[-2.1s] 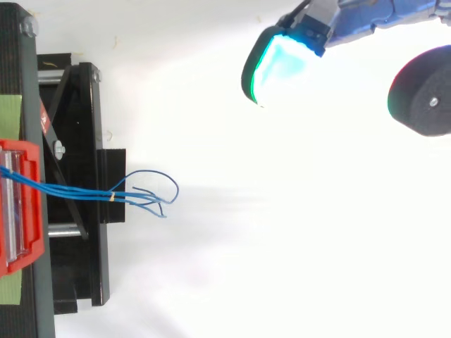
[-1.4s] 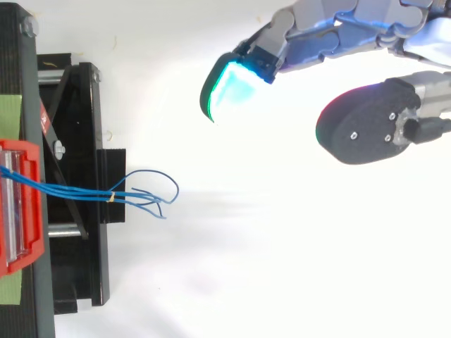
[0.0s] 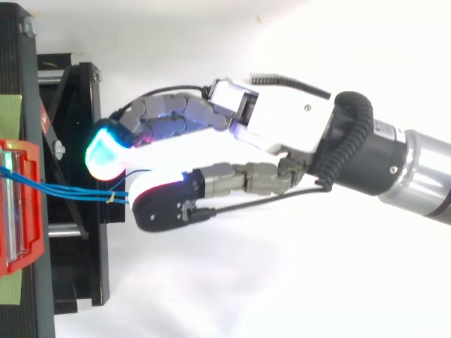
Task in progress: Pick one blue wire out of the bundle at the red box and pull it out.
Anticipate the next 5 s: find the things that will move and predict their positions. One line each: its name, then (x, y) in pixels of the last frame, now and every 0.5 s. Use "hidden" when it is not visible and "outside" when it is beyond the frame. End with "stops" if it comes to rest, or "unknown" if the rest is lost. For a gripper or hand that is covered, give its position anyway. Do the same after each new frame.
blue wire: (106, 192) (109, 190) (112, 188) (112, 189) (111, 192) (109, 194) (109, 200) (109, 204) (110, 206) (112, 207) (114, 207)
blue wire: (92, 194) (94, 192) (96, 191) (97, 192) (96, 194) (95, 197) (95, 202) (95, 206) (96, 209) stops
blue wire: (93, 199) (95, 198) (98, 197) (98, 198) (97, 201) (96, 204) (95, 213) (94, 220) (94, 226) (93, 231) (93, 232)
robot's hand: (149, 185) (149, 217) (146, 212) (147, 206) (145, 204) (137, 206) (140, 209) (133, 216) (139, 220) (133, 218) (136, 220)

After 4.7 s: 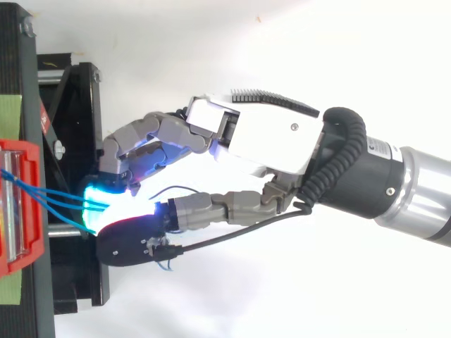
blue wire: (113, 207) (115, 207) (117, 207) (118, 209) (116, 212) (114, 215) (113, 218) (114, 219) (114, 220) (114, 222) (116, 224)
blue wire: (97, 210) (98, 210) (99, 211) (99, 213) (98, 214) (98, 217) (97, 220) (97, 221) (97, 223) (97, 224) (98, 227)
blue wire: (93, 232) (93, 232) (93, 231) (93, 231) (93, 232) (92, 235) (92, 238) (91, 238) (91, 240) (91, 242) (92, 244)
robot's hand: (135, 219) (138, 221) (134, 219) (135, 217) (138, 219) (136, 222) (136, 226) (133, 224) (131, 223) (132, 228) (134, 232)

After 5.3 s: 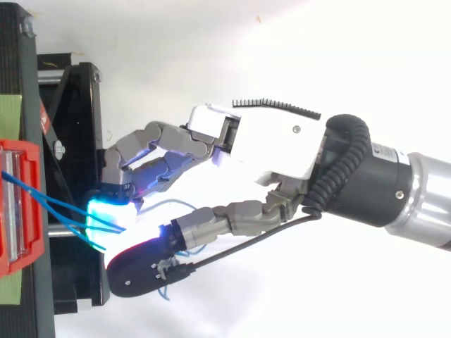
blue wire: (118, 227) (123, 225) (123, 227) (121, 229) (122, 228) (122, 228) (120, 231) (120, 233) (118, 233) (118, 234) (119, 237)
blue wire: (100, 229) (104, 229) (104, 230) (103, 230) (103, 231) (103, 232) (101, 235) (101, 237) (101, 238) (101, 238) (102, 242)
blue wire: (92, 244) (99, 242) (97, 242) (97, 244) (97, 245) (97, 245) (95, 247) (95, 247) (95, 248) (95, 249) (97, 254)
robot's hand: (140, 237) (145, 234) (143, 233) (142, 234) (140, 235) (142, 235) (142, 234) (142, 234) (145, 238) (146, 240) (148, 250)

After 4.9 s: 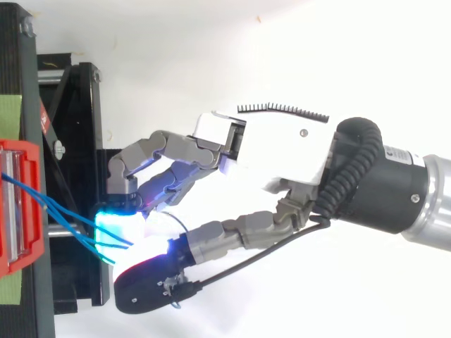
blue wire: (118, 238) (121, 232) (123, 226) (124, 223) (125, 221) (125, 220) (128, 218) (132, 211) (131, 211) (132, 205) (133, 190)
blue wire: (101, 243) (104, 237) (105, 231) (106, 228) (107, 227) (107, 226) (109, 227) (109, 229) (110, 227) (111, 224) (115, 211)
blue wire: (97, 254) (97, 254) (95, 254) (94, 254) (94, 252) (94, 251) (95, 250) (96, 248) (96, 251) (97, 245) (101, 228)
robot's hand: (148, 248) (146, 246) (144, 245) (149, 247) (146, 243) (152, 247) (149, 244) (153, 247) (153, 249) (154, 241) (165, 228)

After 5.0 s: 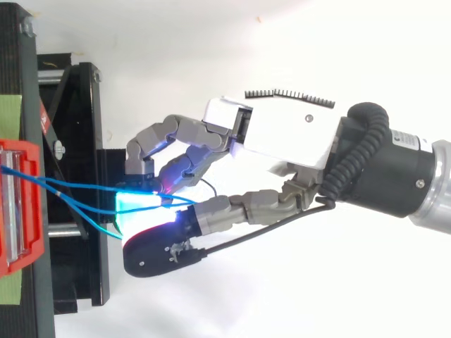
blue wire: (133, 190) (133, 180) (130, 166) (128, 176) (127, 182) (126, 186) (126, 193) (126, 207) (127, 225) (136, 215) (147, 198)
blue wire: (115, 211) (116, 201) (116, 182) (115, 189) (113, 192) (111, 194) (110, 201) (106, 213) (109, 229) (118, 219) (129, 202)
blue wire: (101, 228) (104, 215) (106, 195) (104, 200) (103, 201) (102, 203) (101, 206) (99, 215) (100, 230) (96, 229) (92, 224)
robot's hand: (165, 228) (171, 213) (179, 188) (186, 187) (175, 186) (167, 186) (168, 192) (163, 207) (168, 232) (173, 248) (200, 233)

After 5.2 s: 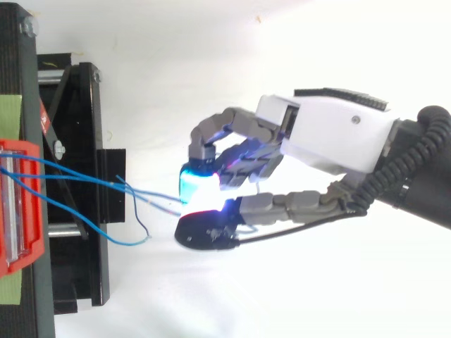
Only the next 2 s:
blue wire: (151, 192) (157, 144) (154, 141) (139, 146) (125, 154)
blue wire: (134, 196) (120, 165) (104, 186) (114, 202) (111, 215)
blue wire: (90, 222) (96, 200) (93, 195) (89, 194) (86, 201)
robot's hand: (222, 200) (233, 151) (229, 147) (204, 162) (174, 175)

